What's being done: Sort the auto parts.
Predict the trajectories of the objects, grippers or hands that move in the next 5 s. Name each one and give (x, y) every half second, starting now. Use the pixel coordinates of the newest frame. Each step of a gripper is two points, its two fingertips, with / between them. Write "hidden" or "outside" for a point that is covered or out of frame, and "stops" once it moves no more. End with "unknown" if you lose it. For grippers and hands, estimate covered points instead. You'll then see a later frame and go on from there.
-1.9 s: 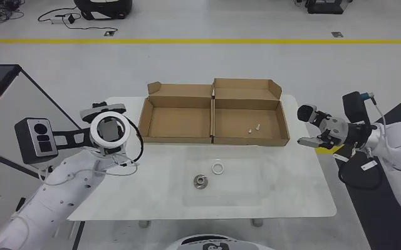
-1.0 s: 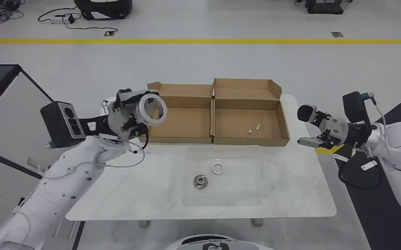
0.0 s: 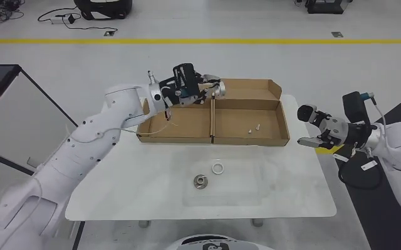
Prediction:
white ring: (219, 90) (218, 96) (222, 98) (224, 97) (224, 97) (218, 101) (204, 110) (196, 118) (197, 122) (197, 124) (197, 128)
robot's left gripper: (220, 81)/(220, 82) (217, 90)/(217, 91) (225, 91)/(224, 92) (228, 91)/(228, 91) (228, 91)/(228, 91) (226, 94)/(226, 94) (201, 106)/(201, 106) (196, 114)/(196, 114) (197, 118)/(197, 119) (196, 120)/(196, 121) (195, 124)/(195, 125)

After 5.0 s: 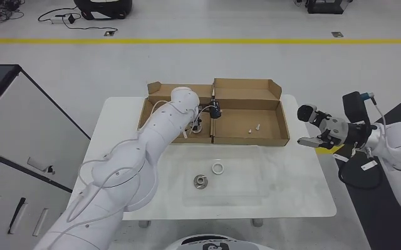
robot's left gripper: (195, 124)/(195, 125) (195, 124)/(196, 128) (193, 111)/(198, 132) (193, 94)/(198, 123) (201, 86)/(200, 118) (209, 86)/(201, 120) (223, 92)/(207, 127) (232, 108)/(208, 142) (234, 127)/(206, 157) (228, 132)/(200, 157) (230, 131)/(202, 157)

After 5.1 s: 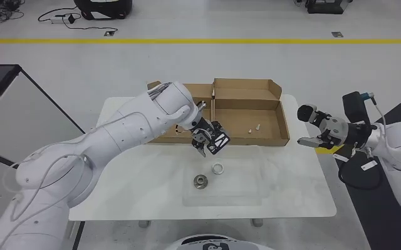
robot's left gripper: (230, 131)/(202, 157) (244, 139)/(212, 164) (249, 144)/(219, 171) (249, 144)/(219, 171) (249, 144)/(219, 171) (250, 147)/(220, 174) (247, 145)/(219, 172) (248, 147)/(220, 174) (248, 147)/(220, 174) (247, 150)/(219, 175) (248, 154)/(217, 173)

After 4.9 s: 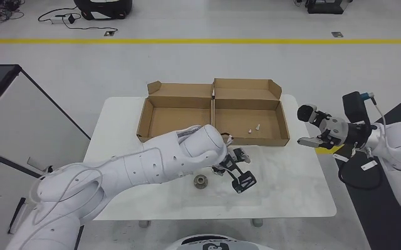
white ring: (217, 168) (217, 168) (217, 168) (217, 168) (217, 168) (217, 168) (217, 168) (217, 168) (217, 168) (221, 168) (230, 166)
robot's left gripper: (249, 154)/(219, 175) (243, 159)/(209, 171) (240, 164)/(209, 172) (241, 165)/(215, 170) (242, 167)/(217, 171) (241, 163)/(216, 167) (236, 165)/(217, 168) (231, 166)/(216, 168) (229, 167)/(217, 169) (224, 168)/(223, 168) (235, 168)/(235, 168)

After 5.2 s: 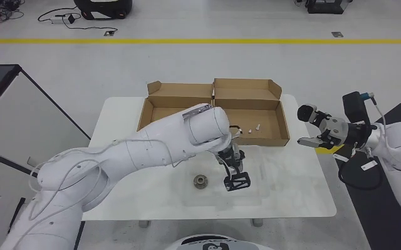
white ring: (234, 164) (237, 155) (234, 148) (220, 143) (205, 137) (183, 138) (170, 137) (156, 134) (98, 129) (88, 127) (91, 127)
robot's left gripper: (238, 167)/(237, 167) (242, 152)/(241, 152) (240, 142)/(240, 142) (229, 131)/(229, 132) (208, 128)/(208, 129) (180, 131)/(180, 132) (166, 129)/(167, 130) (149, 125)/(150, 126) (85, 117)/(87, 118) (112, 124)/(114, 126) (104, 122)/(105, 123)

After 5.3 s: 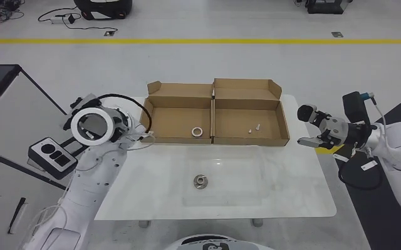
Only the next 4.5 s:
white ring: (92, 126) (135, 135) (91, 122) (98, 119) (137, 92) (185, 82) (225, 88) (223, 84) (206, 86) (199, 89)
robot's left gripper: (80, 114)/(81, 115) (134, 129)/(136, 130) (75, 112)/(77, 113) (77, 113)/(79, 114) (122, 92)/(123, 93) (193, 50)/(194, 51) (231, 88)/(231, 89) (223, 76)/(223, 77) (208, 79)/(208, 80) (196, 87)/(196, 88)

